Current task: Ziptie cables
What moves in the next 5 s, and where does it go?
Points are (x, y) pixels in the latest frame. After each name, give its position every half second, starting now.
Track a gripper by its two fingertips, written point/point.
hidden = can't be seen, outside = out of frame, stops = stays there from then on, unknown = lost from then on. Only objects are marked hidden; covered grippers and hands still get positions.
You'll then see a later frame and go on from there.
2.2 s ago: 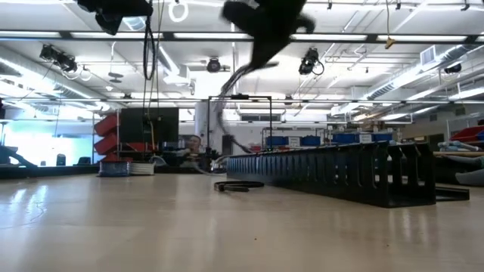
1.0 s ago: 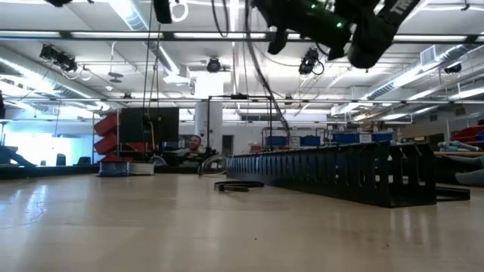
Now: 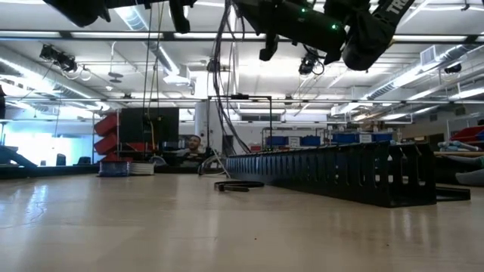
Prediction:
multicoloured cable bundle: (223, 82) (213, 91) (202, 100) (217, 119) (238, 139) (247, 149) (252, 156) (247, 159) stops
black zip tie loop: (235, 17) (232, 26) (228, 34) (209, 38) (186, 41) (182, 41) (183, 41) (183, 41) (183, 41) (182, 42) (179, 46)
robot's left gripper: outside outside outside (200, 2)/(200, 2) (183, 6)/(183, 6) (186, 8)/(186, 8) (186, 8)/(186, 8) (186, 8)/(186, 8) (186, 8)/(186, 8) (186, 10)/(186, 10) (184, 20)/(184, 20)
robot's right gripper: (234, 1)/(234, 1) (227, 13)/(227, 13) (221, 25)/(221, 25) (245, 51)/(245, 51) (266, 82)/(266, 82) (317, 135)/(317, 135) (324, 139)/(324, 140) (308, 104)/(314, 110) (285, 114)/(303, 127) (290, 123)/(312, 136) (266, 116)/(283, 130)

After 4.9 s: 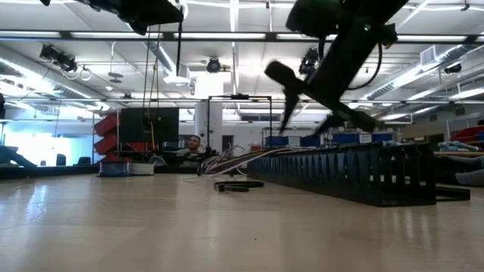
multicoloured cable bundle: (246, 159) (246, 159) (246, 159) (246, 159) (246, 159) (247, 158) (248, 157) (257, 131) (272, 115) (287, 106) (287, 112)
black zip tie loop: (179, 45) (178, 50) (179, 49) (180, 48) (181, 47) (181, 47) (181, 48) (179, 46) (177, 43) (175, 39) (177, 32)
robot's left gripper: (184, 17)/(184, 17) (183, 23)/(183, 23) (185, 18)/(185, 18) (186, 17)/(186, 17) (185, 19)/(185, 19) (185, 19)/(185, 19) (185, 19)/(185, 19) (184, 10)/(184, 10) (181, 12)/(181, 12) (179, 8)/(179, 8) (180, 1)/(180, 1)
robot's right gripper: (279, 135)/(299, 148) (280, 109)/(286, 114) (317, 143)/(308, 141) (307, 160)/(299, 156) (301, 155)/(294, 152) (300, 155)/(294, 152) (298, 152)/(298, 152) (300, 76)/(300, 76) (325, 103)/(325, 103) (333, 77)/(333, 77) (333, 101)/(333, 102)

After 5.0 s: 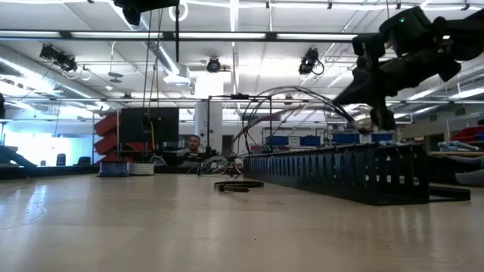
multicoloured cable bundle: (287, 112) (290, 136) (291, 149) (291, 152) stops
robot's right gripper: (333, 101)/(333, 102) (332, 120)/(332, 121) (331, 119)/(331, 123) (347, 129)/(344, 145) (338, 156)/(332, 163) (326, 148)/(319, 154) (336, 161)/(328, 164) (339, 163)/(327, 163) (329, 146)/(321, 146) (343, 147)/(332, 149) (341, 154)/(328, 157)

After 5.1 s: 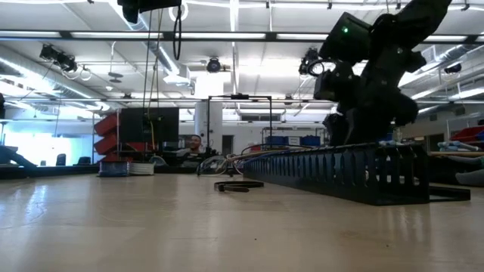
multicoloured cable bundle: (289, 152) (284, 148) (280, 145) (279, 136) (294, 105) (279, 82) (244, 77) (244, 81) (229, 92) (202, 114) (189, 142)
black zip tie loop: (177, 31) (177, 31) (178, 30) (180, 30) (189, 29) (205, 29) (224, 30) (232, 26) (230, 36) (214, 72) (197, 116)
robot's left gripper: (182, 2)/(182, 2) (182, 2)/(182, 2) (182, 2)/(182, 2) (182, 2)/(182, 2) (183, 6)/(183, 6) outside outside outside outside (215, 39)/(215, 39) (202, 87)/(202, 87)
robot's right gripper: (339, 163)/(325, 164) (328, 162)/(318, 161) (322, 161)/(318, 160) (306, 127)/(306, 127) (334, 95)/(334, 95) (285, 3)/(285, 3) outside outside (235, 8)/(235, 8) (215, 60)/(215, 60) (196, 104)/(195, 104)

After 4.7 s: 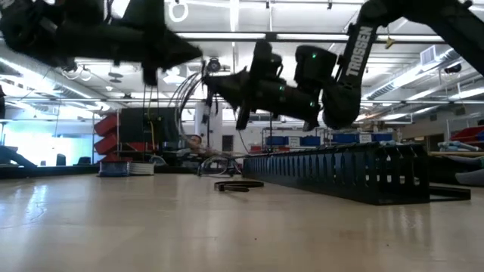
multicoloured cable bundle: (191, 125) (188, 149) (183, 154) (175, 157) (174, 157) (174, 157) (175, 156) (175, 157) (174, 160) (172, 160) (171, 157)
black zip tie loop: (206, 91) (194, 125) (191, 127) (175, 139) (172, 141) (171, 141) (177, 134) (176, 136) (176, 135) (175, 135) (175, 130)
robot's left gripper: (202, 57)/(202, 57) (203, 86)/(203, 86) (197, 92)/(197, 92) (183, 109)/(183, 109) (184, 109)/(184, 109) (184, 109)/(184, 109) (191, 100)/(191, 100) stops
robot's right gripper: (205, 80)/(205, 80) (193, 115)/(193, 118) (198, 118)/(196, 130) (208, 88)/(202, 96) (190, 152)/(183, 143) (187, 153)/(175, 138) (186, 149)/(174, 135) (178, 162)/(168, 148) (168, 148)/(168, 147) (167, 149)/(163, 141) (159, 147)/(157, 143)

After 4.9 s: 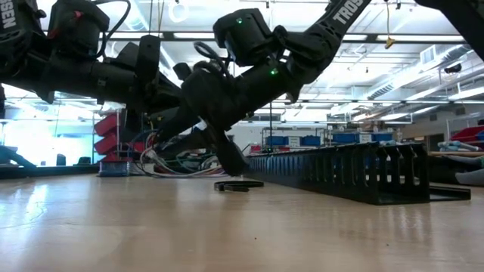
multicoloured cable bundle: (172, 160) (166, 144) (175, 117) (166, 113) (146, 91) (147, 87) (147, 86) (148, 87) (206, 108) (240, 127) (244, 132)
black zip tie loop: (174, 134) (181, 113) (180, 85) (159, 70) (145, 41) (147, 35) (147, 31) (151, 31) (207, 68) (216, 115) (211, 139)
robot's left gripper: (192, 100)/(192, 100) (193, 78)/(193, 78) (185, 55)/(185, 55) (165, 40)/(165, 40) (145, 3)/(145, 3) (154, 8)/(154, 8) outside (158, 19)/(158, 19) (200, 47)/(200, 47) (218, 83)/(218, 83) (218, 109)/(218, 109)
robot's right gripper: (162, 150)/(158, 140) (159, 94)/(159, 94) (185, 43)/(185, 43) (161, 40)/(161, 40) outside (179, 6)/(179, 6) outside (174, 19)/(174, 19) (229, 36)/(229, 36) (252, 49)/(252, 49) (246, 68)/(246, 68)

